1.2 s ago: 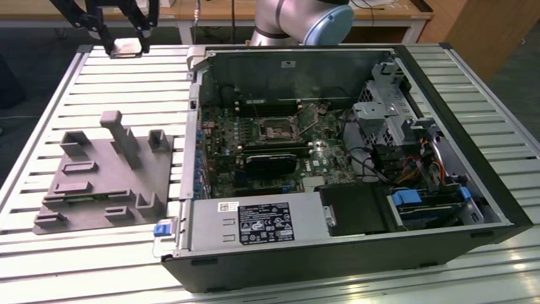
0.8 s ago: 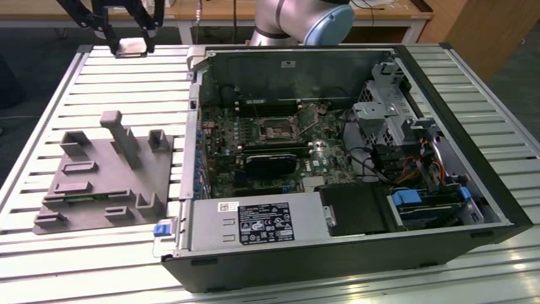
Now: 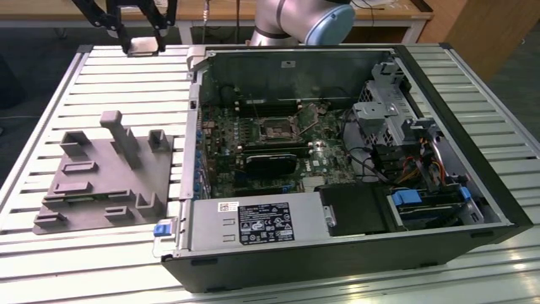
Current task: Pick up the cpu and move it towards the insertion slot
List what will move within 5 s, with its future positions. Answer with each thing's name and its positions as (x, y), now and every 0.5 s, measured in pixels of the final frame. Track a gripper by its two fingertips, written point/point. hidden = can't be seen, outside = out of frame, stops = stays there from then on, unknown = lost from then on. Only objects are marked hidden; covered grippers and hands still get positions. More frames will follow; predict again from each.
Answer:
silver square CPU: (143, 46) (150, 45) (158, 45) (165, 44) (172, 44) (178, 43) (183, 43) (188, 42) (192, 42) (195, 41) (198, 41)
gripper: (164, 59)/(135, 60) (171, 58)/(142, 59) (178, 58)/(149, 59) (184, 57)/(156, 58) (190, 56)/(162, 57) (196, 56)/(168, 57) (201, 55)/(173, 56) (205, 54)/(178, 55) (208, 54)/(181, 55) (212, 53)/(184, 54) (215, 53)/(187, 54)

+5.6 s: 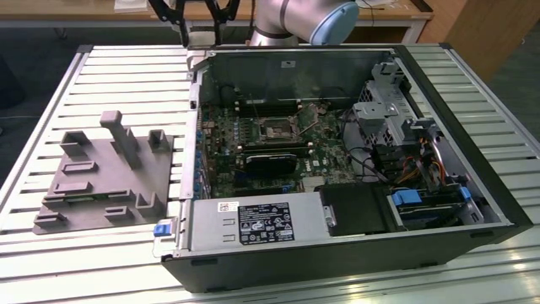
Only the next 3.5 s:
silver square CPU: (202, 41) (209, 40) (217, 40) (225, 40) (233, 40) (244, 40) (255, 40) (265, 40)
gripper: (218, 51)/(191, 52) (223, 51)/(196, 51) (233, 51)/(206, 51) (239, 51)/(213, 51) (248, 51)/(222, 52) (257, 51)/(231, 51) (267, 50)/(241, 51) (276, 50)/(251, 51)

